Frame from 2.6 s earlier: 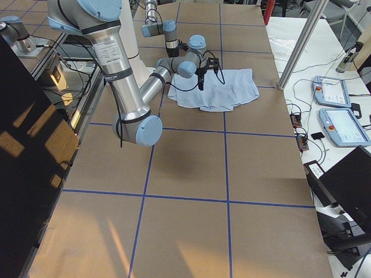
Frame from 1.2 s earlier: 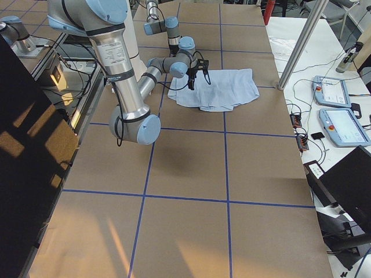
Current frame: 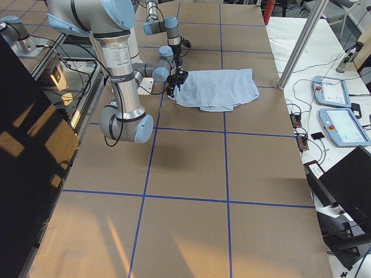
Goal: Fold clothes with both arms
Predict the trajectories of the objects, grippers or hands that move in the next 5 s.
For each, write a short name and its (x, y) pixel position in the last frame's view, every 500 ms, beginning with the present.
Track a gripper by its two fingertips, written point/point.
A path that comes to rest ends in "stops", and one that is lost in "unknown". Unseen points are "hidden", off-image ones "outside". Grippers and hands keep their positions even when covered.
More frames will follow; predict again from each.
light blue shirt: (213, 89) (213, 89) (213, 89) (213, 89) (213, 89) (213, 89) (214, 89) (215, 88) (216, 88) (207, 86) (197, 84)
robot's left gripper: (179, 71)/(179, 71) (179, 71)/(179, 71) (179, 72)/(179, 72) (180, 72)/(180, 72) (180, 72)/(180, 72) (180, 72)/(180, 72) (180, 72)/(180, 72) (180, 72)/(180, 72) (179, 70)/(179, 70) (169, 57)/(169, 57) (160, 52)/(160, 52)
robot's right gripper: (179, 89)/(173, 98) (178, 90)/(172, 99) (178, 91)/(172, 100) (178, 91)/(172, 99) (177, 92)/(172, 99) (177, 93)/(173, 99) (176, 94)/(174, 97) (176, 94)/(176, 94) (177, 89)/(177, 89) (173, 80)/(173, 80) (160, 68)/(160, 68)

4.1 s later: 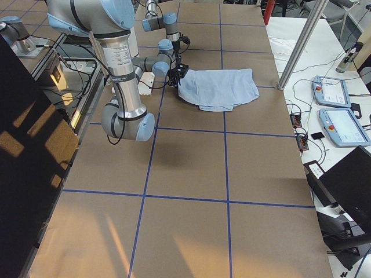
light blue shirt: (216, 87) (206, 85) (195, 83) (193, 82) (197, 82) (202, 82) (204, 82) (206, 82) stops
robot's left gripper: (178, 68)/(178, 68) (167, 55)/(167, 56) (159, 52)/(159, 52) (162, 48)/(162, 48) (177, 44)/(177, 44) (197, 46)/(197, 46) (209, 50)/(209, 50) (214, 54)/(214, 54) (216, 55)/(216, 55) (217, 49)/(223, 50) (217, 46)/(223, 48)
robot's right gripper: (177, 88)/(177, 88) (171, 78)/(171, 78) (158, 66)/(158, 66) (161, 65)/(161, 65) (179, 64)/(179, 64) (201, 63)/(201, 63) (217, 68)/(217, 68) (221, 72)/(221, 72) (222, 72)/(222, 73) (225, 67)/(223, 75) (217, 67)/(215, 77)

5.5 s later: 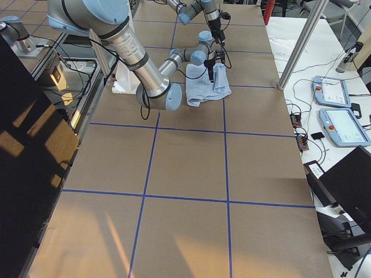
robot's left gripper: (218, 44)/(223, 46) (217, 42)/(223, 45) (218, 41)/(223, 44) (217, 39)/(222, 41) (212, 27)/(215, 30) (213, 6)/(212, 11) outside outside outside outside outside
robot's right gripper: (212, 73)/(212, 82) (216, 73)/(217, 82) (230, 70)/(232, 79) (237, 67)/(239, 76) (239, 73)/(242, 82) (237, 99)/(243, 111) (228, 132)/(235, 147) (215, 149)/(221, 166) (212, 160)/(216, 179) (206, 168)/(208, 187) (197, 177)/(197, 197)

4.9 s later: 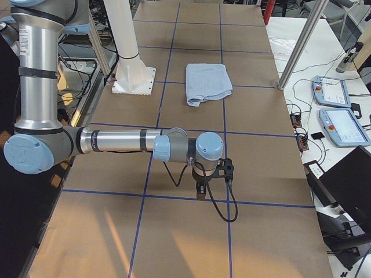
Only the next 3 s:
robot's right gripper: (199, 175)/(199, 195) (195, 178)/(194, 199) (194, 176)/(192, 196) stops

